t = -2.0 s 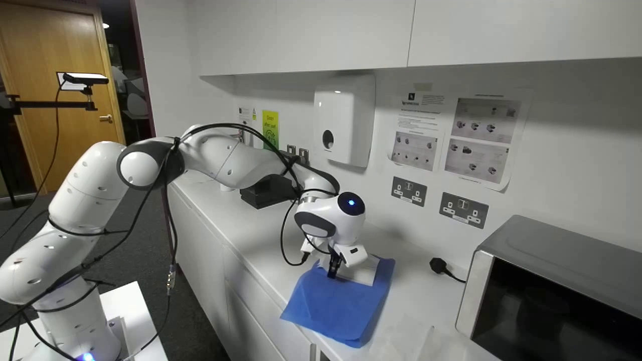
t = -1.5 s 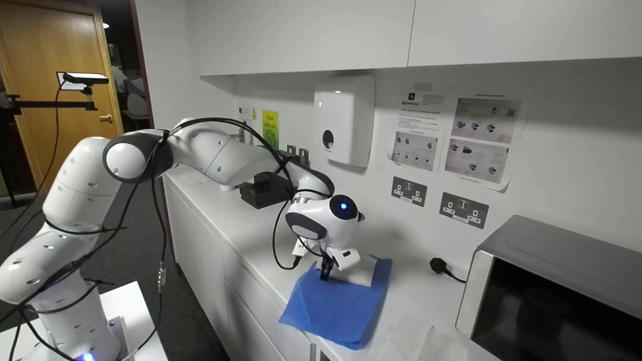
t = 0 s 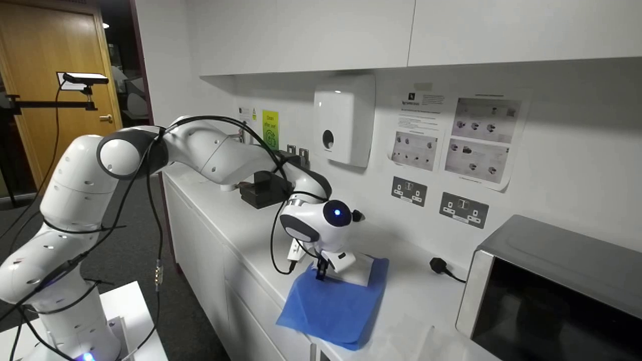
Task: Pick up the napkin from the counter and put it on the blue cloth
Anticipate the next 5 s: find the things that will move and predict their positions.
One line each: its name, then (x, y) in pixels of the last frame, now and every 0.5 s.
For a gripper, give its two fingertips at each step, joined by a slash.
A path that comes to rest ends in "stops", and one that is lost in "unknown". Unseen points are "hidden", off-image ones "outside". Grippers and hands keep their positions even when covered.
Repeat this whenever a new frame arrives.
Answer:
gripper: (319, 276)/(324, 252) (315, 275)/(320, 251) (314, 272)/(320, 248) (314, 272)/(320, 247) (314, 271)/(320, 247) (315, 270)/(321, 245) (316, 266)/(320, 250) (318, 259)/(318, 258) (319, 260)/(319, 260) (326, 268)/(326, 267) (327, 269)/(327, 269)

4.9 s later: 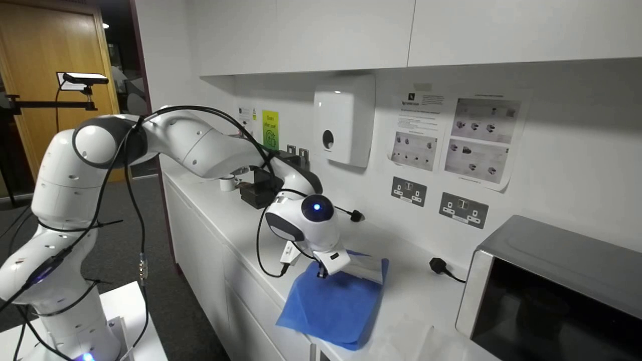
white paper napkin: (350, 267) (351, 269) (352, 270) (351, 272) (349, 276) (347, 279) (344, 279) (340, 270) (339, 273) stops
gripper: (328, 270)/(328, 269) (325, 269)/(325, 269) (321, 272)/(321, 272) (320, 273)/(320, 273) (318, 275)/(318, 275) (312, 274)/(312, 274) (310, 266)/(310, 266) (311, 256)/(311, 256) stops

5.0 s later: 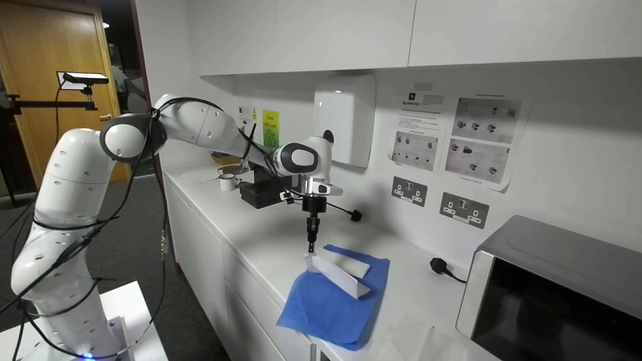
gripper: (311, 254)/(311, 254) (316, 252)/(316, 252) (317, 252)/(317, 252) (318, 252)/(318, 252) (320, 249)/(320, 249) (321, 248)/(321, 248) (315, 250)/(315, 250) (307, 254)/(306, 254) (304, 256)/(304, 256) (312, 255)/(312, 255) (327, 253)/(327, 253)

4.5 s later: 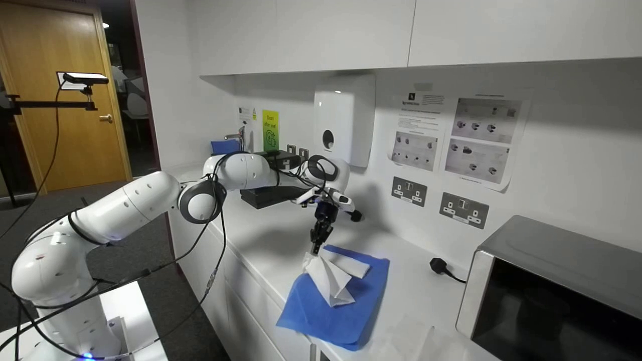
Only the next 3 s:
white paper napkin: (328, 277) (331, 273) (334, 269) (337, 266) (339, 265) stops
gripper: (313, 255)/(313, 255) (328, 253)/(328, 253) (330, 254)/(330, 254) (338, 249)/(329, 247) (343, 244)/(328, 240) (343, 245)/(327, 240) (351, 240)/(335, 235)

